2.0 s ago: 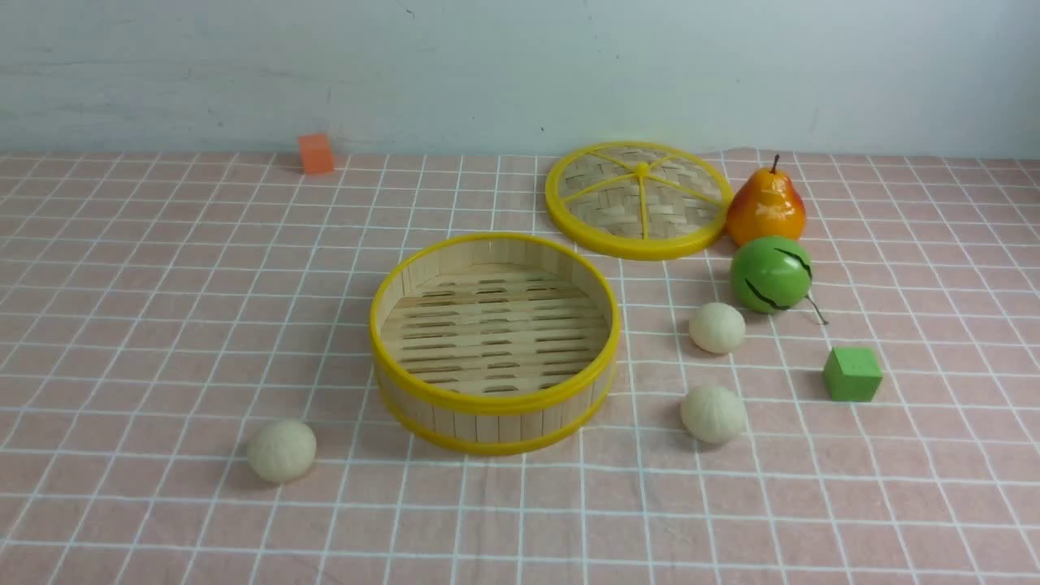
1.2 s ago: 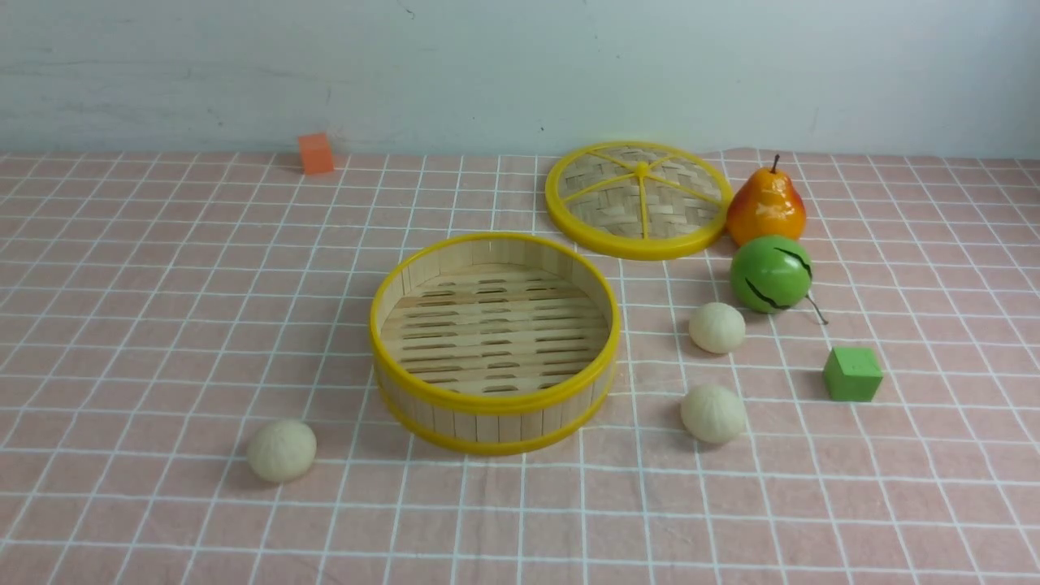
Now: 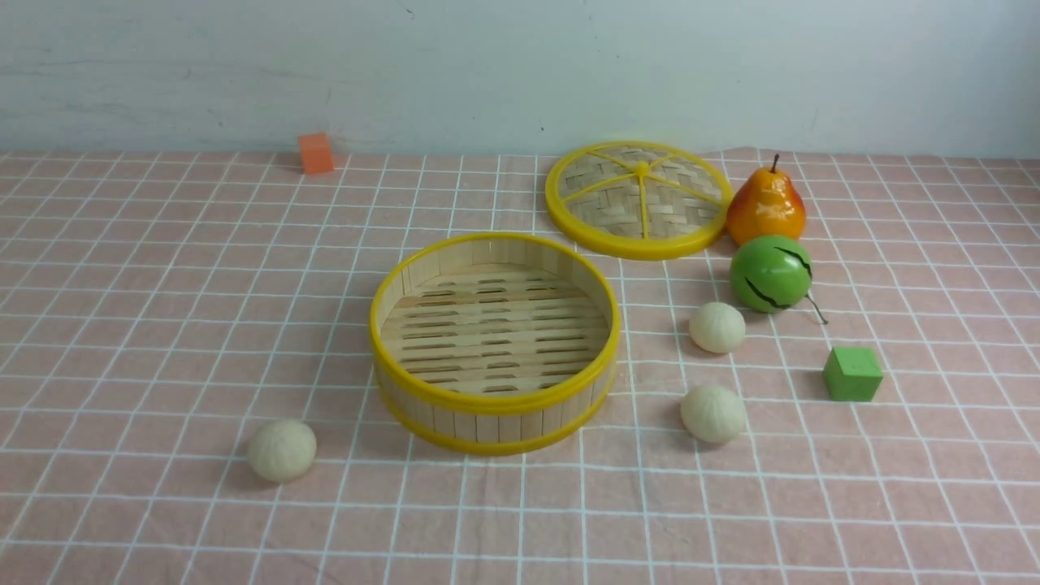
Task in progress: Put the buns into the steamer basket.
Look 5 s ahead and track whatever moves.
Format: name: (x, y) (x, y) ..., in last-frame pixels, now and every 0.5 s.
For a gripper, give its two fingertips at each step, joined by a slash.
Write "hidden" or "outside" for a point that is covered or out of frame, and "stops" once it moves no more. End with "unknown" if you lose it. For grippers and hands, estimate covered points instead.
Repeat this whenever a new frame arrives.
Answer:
white bun: (281, 450) (281, 450) (281, 450) (285, 438) (315, 386) (394, 357) (442, 340) stops
white bun: (712, 413) (712, 413) (712, 413) (712, 413) (712, 413) (712, 413) (712, 414) (677, 401) (566, 353) (539, 342) (538, 341)
robot's left gripper: outside (74, 255)/(74, 255) (245, 359)/(245, 359) (244, 411)/(293, 415) (325, 300)/(325, 300) (442, 323)/(454, 325) (369, 147)/(401, 149) (68, 332)/(68, 332) (42, 534)/(42, 534) (62, 510)/(62, 510) (56, 497)/(56, 497)
robot's right gripper: outside outside (905, 481)/(908, 481) (902, 474)/(907, 473) (894, 470)/(900, 468) (867, 485)/(883, 481) (727, 414)/(765, 398) (720, 386)/(727, 382) (549, 270)/(551, 268) (502, 289)/(549, 250) (687, 294)/(747, 284)

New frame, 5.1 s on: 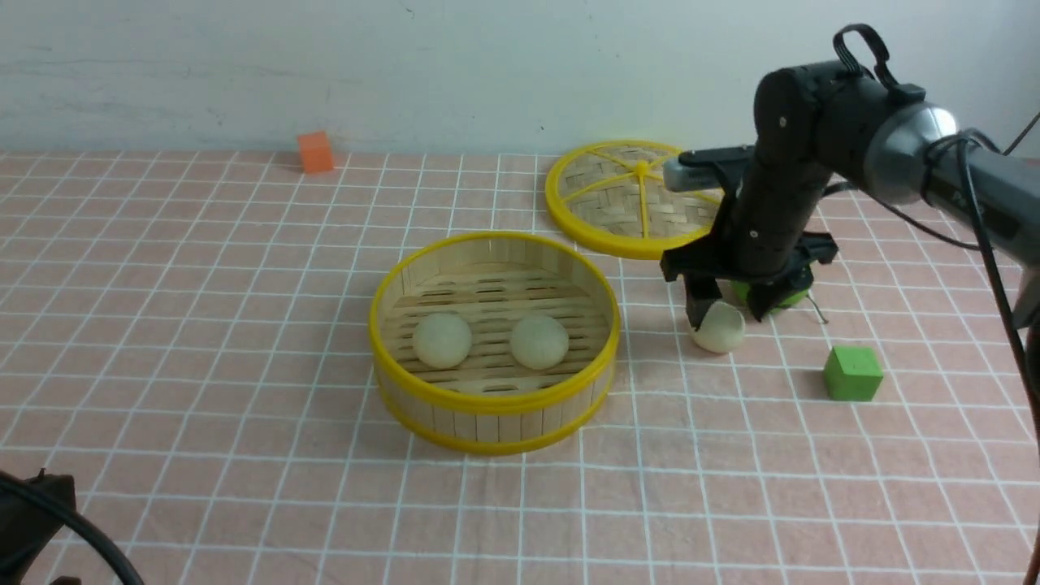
white bun: (717, 327) (639, 264) (535, 266) (498, 295) stops
robot's left gripper: (57, 496)/(57, 496) (47, 493)/(47, 493) (42, 488)/(43, 488) (46, 480)/(48, 481) (26, 481)/(31, 482) (24, 481)/(32, 482) (23, 481)/(34, 482) (19, 481)/(33, 483) (17, 481)/(34, 483) (2, 554)/(18, 556) outside
robot's right gripper: (693, 314)/(750, 307) (680, 298)/(684, 298) (491, 270)/(500, 264) (491, 156)/(544, 117) outside (911, 435)/(912, 434) (881, 539)/(882, 538) outside outside stops

